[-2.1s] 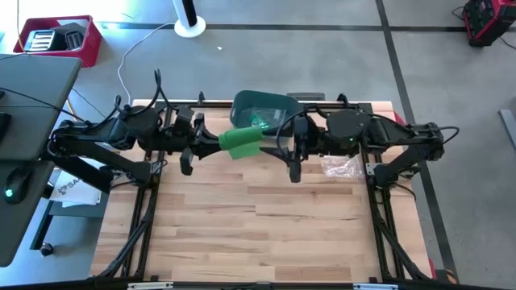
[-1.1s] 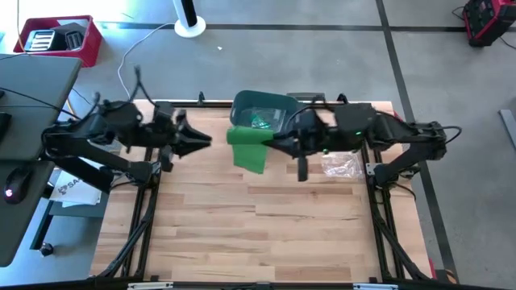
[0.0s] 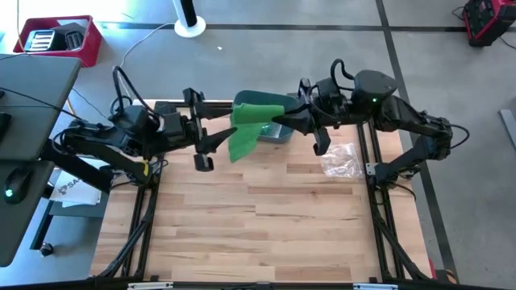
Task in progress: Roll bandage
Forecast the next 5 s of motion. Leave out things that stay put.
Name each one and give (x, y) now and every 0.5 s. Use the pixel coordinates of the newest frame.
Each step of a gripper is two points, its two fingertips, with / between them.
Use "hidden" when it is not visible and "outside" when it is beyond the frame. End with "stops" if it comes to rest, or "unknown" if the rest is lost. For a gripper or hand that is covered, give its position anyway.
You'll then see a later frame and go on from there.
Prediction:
green bandage: (252, 126) (253, 126) (257, 125) (257, 127) (249, 128) (240, 125) (240, 120) (248, 122) (256, 123) (255, 143) (251, 149)
robot's left gripper: (234, 112)/(237, 129) (239, 112)/(243, 127) (239, 114)/(241, 126) (245, 118)/(246, 124) (241, 122)/(241, 122) (220, 116)/(220, 117) (218, 99)/(217, 100) (224, 103)/(225, 103) (241, 146)/(241, 146) (237, 167)/(237, 168) (236, 168)/(236, 169)
robot's right gripper: (273, 118)/(273, 117) (270, 119)/(270, 119) (269, 119)/(269, 119) (269, 121)/(269, 120) (272, 120)/(272, 117) (258, 136)/(260, 124) (242, 147)/(242, 147) (260, 138)/(260, 138) (261, 93)/(261, 93) (265, 112)/(267, 110) (253, 128)/(258, 123)

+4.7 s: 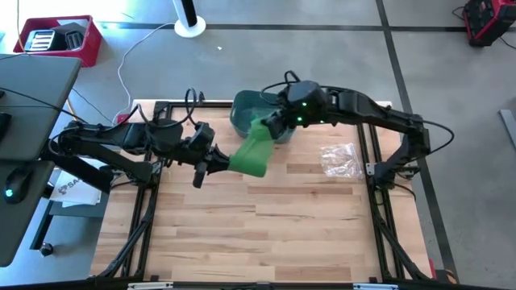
green bandage: (254, 151) (249, 148) (251, 174) (244, 150) (239, 142) (250, 138) (252, 135) (248, 134) (250, 136) (251, 142) (251, 146)
robot's left gripper: (236, 168)/(236, 168) (239, 169)/(239, 169) (244, 172)/(244, 172) (234, 152)/(234, 152) (226, 140)/(226, 140) (233, 158)/(233, 158) (233, 161)/(233, 161) (229, 114)/(229, 114) (239, 143)/(239, 143) (239, 153)/(239, 153) (240, 152)/(240, 152)
robot's right gripper: (264, 120)/(269, 116) (248, 121)/(251, 118) (268, 117)/(277, 112) (260, 154)/(261, 140) (241, 142)/(243, 130) (271, 107)/(271, 106) (276, 104)/(276, 104) (250, 157)/(250, 157) (254, 115)/(254, 115) (251, 132)/(253, 129) (251, 137)/(253, 132)

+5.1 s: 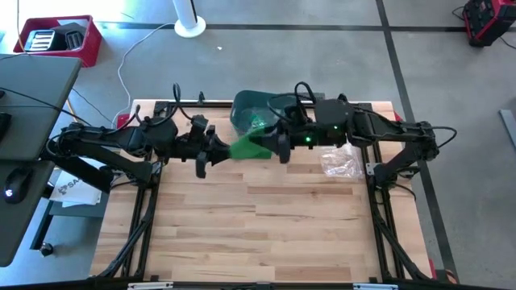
green bandage: (252, 147) (248, 158) (249, 158) (243, 142) (237, 126) (245, 121) (252, 116) (258, 130) (263, 140) (268, 137) (270, 144)
robot's left gripper: (241, 153)/(241, 153) (239, 159)/(239, 159) (239, 158)/(239, 158) (232, 145)/(231, 145) (223, 126)/(223, 126) (217, 117)/(216, 118) (240, 126)/(240, 127) (246, 146)/(246, 146) (246, 155)/(246, 155) (258, 152)/(258, 152) (261, 151)/(261, 151)
robot's right gripper: (250, 138)/(252, 133) (259, 126)/(264, 123) (273, 126)/(276, 120) (273, 152)/(275, 143) (242, 139)/(244, 132) (249, 153)/(249, 153) (251, 98)/(251, 98) (251, 117)/(254, 114) (263, 115)/(268, 112) (260, 109)/(263, 105) (262, 135)/(262, 129)

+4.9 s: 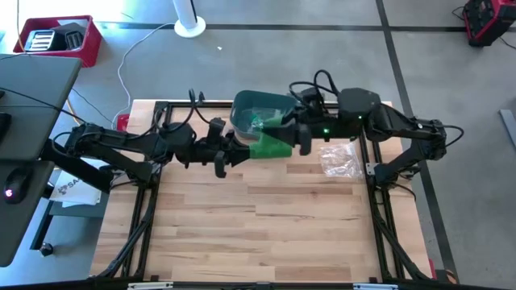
green bandage: (271, 143) (266, 150) (263, 142) (257, 122) (249, 113) (243, 120) (237, 110) (237, 107) (238, 120) (234, 127) (237, 126)
robot's left gripper: (261, 153)/(261, 153) (261, 152)/(261, 152) (256, 134)/(256, 134) (248, 119)/(248, 119) (242, 113)/(242, 113) (228, 119)/(228, 120) (226, 108)/(226, 109) (223, 105)/(223, 105) (224, 119)/(224, 119) (219, 127)/(219, 127) (219, 112)/(219, 112)
robot's right gripper: (262, 127)/(263, 122) (272, 164)/(268, 159) (260, 160)/(261, 156) (260, 161)/(260, 161) (263, 155)/(263, 154) (268, 146)/(272, 133) (244, 156)/(245, 149) (251, 144)/(251, 144) (273, 136)/(274, 131) (243, 149)/(246, 138) (244, 162)/(244, 162)

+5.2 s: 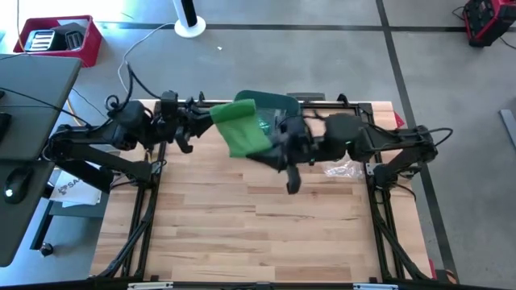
green bandage: (239, 126) (257, 124) (262, 133) (263, 152) (262, 164) (254, 155) (236, 132) (230, 120) (233, 120) stops
robot's left gripper: (223, 113)/(223, 113) (245, 134)/(245, 134) (254, 142)/(254, 143) (251, 163)/(251, 164) (252, 163)/(252, 163) (249, 159)/(248, 159) (224, 134)/(224, 134) (220, 119)/(220, 120) (227, 122)/(226, 122) stops
robot's right gripper: (247, 160)/(247, 160) (250, 109)/(250, 109) (253, 116)/(253, 116) (258, 129)/(259, 127) (273, 138)/(277, 132) (282, 145)/(280, 135) (276, 137)/(276, 122) (259, 137)/(261, 121) (254, 135)/(256, 120) (256, 132)/(259, 117) (261, 132)/(263, 118)

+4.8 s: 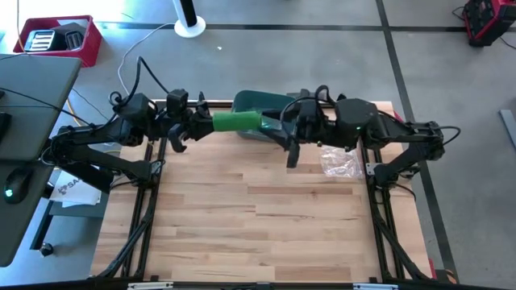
green bandage: (237, 121) (236, 123) (237, 126) (246, 126) (256, 157) (261, 176) (259, 178) (258, 180) (258, 177) (259, 173) (259, 169)
robot's left gripper: (227, 124)/(227, 124) (227, 125)/(227, 125) (227, 127)/(226, 128) (228, 131)/(227, 132) (199, 116)/(198, 121) (208, 119)/(208, 123) (223, 127)/(224, 131) (231, 123)/(233, 125) (229, 108)/(231, 110) (230, 110)/(232, 112) (230, 141)/(233, 145)
robot's right gripper: (258, 129)/(262, 116) (257, 140)/(260, 126) (254, 140)/(256, 128) (250, 137)/(250, 136) (280, 145)/(280, 145) (260, 187)/(260, 187) (264, 194)/(264, 194) (263, 179)/(264, 179) (267, 165)/(267, 167) (272, 165)/(274, 169) (267, 160)/(270, 165)

